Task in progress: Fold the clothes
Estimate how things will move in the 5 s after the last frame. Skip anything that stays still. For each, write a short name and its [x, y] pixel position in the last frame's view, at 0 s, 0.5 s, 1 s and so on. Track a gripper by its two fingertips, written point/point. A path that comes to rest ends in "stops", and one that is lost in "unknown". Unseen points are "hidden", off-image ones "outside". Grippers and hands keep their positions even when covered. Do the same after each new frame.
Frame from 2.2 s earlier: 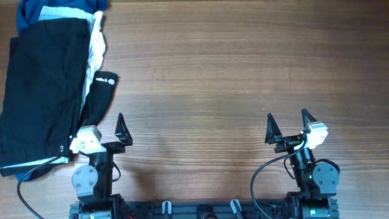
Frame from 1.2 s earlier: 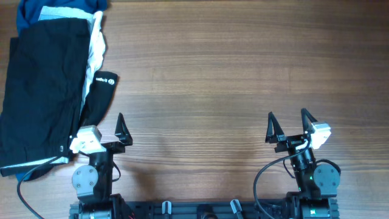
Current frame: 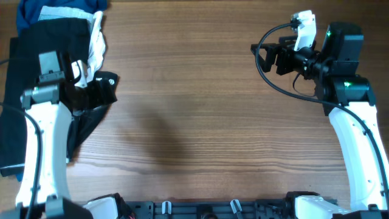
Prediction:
black shorts: [44, 95] [44, 95] [44, 95] [48, 91] [49, 90] [49, 91] [49, 91] [49, 90] [88, 84] [152, 80] [166, 83]
robot's left gripper: [82, 106]/[112, 93] outside/[28, 83] outside/[15, 116] [24, 123]/[27, 119] [103, 58]/[103, 58] [202, 55]/[211, 57] [85, 88]/[117, 80] [56, 93]/[89, 85] [166, 67]/[166, 67] [235, 76]/[253, 86] [143, 120]/[176, 115]
robot's right gripper: [253, 47]/[278, 40] [240, 53]/[263, 47] [239, 55]/[262, 49] [235, 58]/[257, 51] [240, 50]/[260, 46] [299, 28]/[320, 32] [263, 40]/[284, 40] [247, 43]/[268, 43] [276, 23]/[293, 25] [328, 17]/[342, 22] [261, 56]/[283, 58]

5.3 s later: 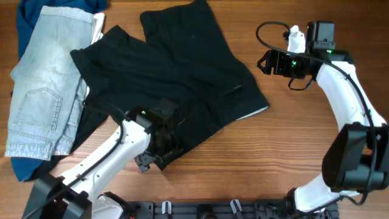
black shorts: [173, 84] [173, 84] [172, 82] [174, 68] [221, 78] [230, 79] [234, 74] [236, 71] [232, 73] [223, 79] [221, 81]
robot's left gripper: [149, 164]/[173, 151] [163, 159]/[163, 158] [163, 158]/[163, 158] [143, 90]/[144, 90] [149, 43]/[150, 43] [167, 38]/[167, 38] [153, 2]/outside [110, 80]/[140, 76] [146, 92]/[162, 97] [132, 125]/[145, 117] [110, 79]/[139, 67]
robot's right gripper: [259, 64]/[281, 67] [256, 65]/[276, 68] [248, 97]/[262, 99] [270, 68]/[271, 69] [373, 43]/[374, 43] [321, 30]/[321, 30] outside/[303, 1] [279, 19]/[304, 25] [279, 17]/[304, 23] [279, 23]/[303, 29] [239, 56]/[257, 58]

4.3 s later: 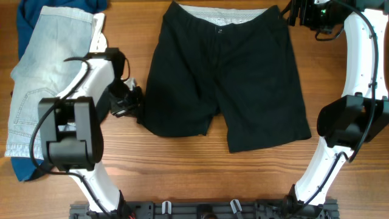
black shorts: [224, 78] [222, 80] [220, 82] [224, 81] [242, 80] [253, 80] [232, 92] [217, 100] [217, 100] [231, 90] [237, 88]
robot's left gripper: [138, 116]/[139, 116] [119, 99]/[145, 86] [104, 76]/[133, 64] [119, 82]/[147, 74] [123, 57]/[152, 53] [158, 49]/[180, 53] [156, 66]/[156, 66] [123, 104]/[145, 99] [119, 71]/[145, 65] [124, 61]/[149, 56] [149, 86]/[170, 95]
robot's right gripper: [279, 17]/[304, 23] [266, 41]/[286, 47] [237, 73]/[259, 77] [229, 100]/[254, 104] [277, 79]/[297, 93] [282, 39]/[311, 47] [277, 45]/[306, 54] [282, 65]/[308, 78] [301, 71]/[314, 81] [319, 24]/[319, 24] [287, 45]/[308, 57]

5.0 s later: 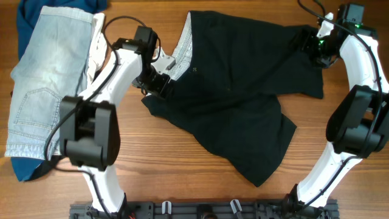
black shorts: [237, 88] [233, 94] [228, 101] [225, 106] [223, 106] [208, 107] [192, 108] [192, 108] [192, 108] [192, 108] [196, 108]
robot's left gripper: [149, 86]/[170, 95] [152, 120]/[152, 120] [136, 143]/[156, 139] [159, 92]/[178, 91] [170, 95]/[170, 95] [142, 86]/[142, 86] [97, 92]/[127, 86] [99, 146]/[120, 121] [123, 163]/[128, 145] [126, 155]/[126, 155] [126, 155]/[126, 155]
robot's right gripper: [287, 45]/[308, 57] [272, 46]/[293, 56] [263, 52]/[285, 61] [264, 49]/[285, 58] [264, 49]/[287, 58] [264, 50]/[287, 58] [266, 59]/[291, 68] [233, 116]/[259, 124] [228, 124]/[253, 134] [228, 174]/[253, 181] [237, 189]/[238, 189]

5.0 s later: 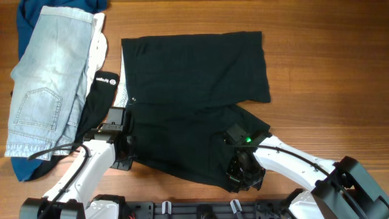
black shorts: [196, 108] [205, 94] [207, 92] [207, 92] [207, 91] [203, 85] [203, 81] stops
robot's left gripper: [126, 155]/[126, 155] [122, 126]/[122, 126] [137, 149]/[149, 139] [160, 165]/[176, 161] [165, 166]/[165, 166] [137, 142]/[137, 142] [126, 93]/[126, 93] [116, 66]/[141, 52] [139, 91]/[139, 91] [140, 94]/[140, 94] [140, 94]/[140, 94]
robot's right gripper: [237, 189]/[238, 189] [282, 127]/[283, 128] [290, 121]/[290, 121] [288, 120]/[289, 120] [289, 119]/[289, 120] [287, 106]/[288, 106] [250, 48]/[251, 48] [237, 43]/[261, 47] [241, 79]/[241, 79] [266, 33]/[273, 35] [211, 46]/[219, 46]

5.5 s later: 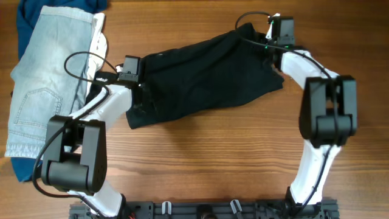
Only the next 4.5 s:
black shorts: [204, 80] [204, 80] [213, 82] [208, 83] [190, 82] [172, 81] [181, 80] [196, 81] stops
robot's left gripper: [137, 98]/[138, 97] [120, 91]/[147, 80] [119, 93]/[146, 83] [138, 89]/[155, 84] [144, 92]/[144, 92] [108, 75]/[108, 75] [131, 67]/[131, 67] [191, 58]/[191, 57] [182, 66]/[207, 58] [111, 65]/[136, 49]
robot's right gripper: [253, 41]/[267, 44] [238, 69]/[262, 72] [263, 77]/[287, 88] [262, 77]/[285, 90] [254, 75]/[277, 85] [245, 61]/[245, 62] [226, 75]/[227, 75] [226, 74]/[226, 74] [230, 70]/[231, 70] [208, 77]/[230, 72]

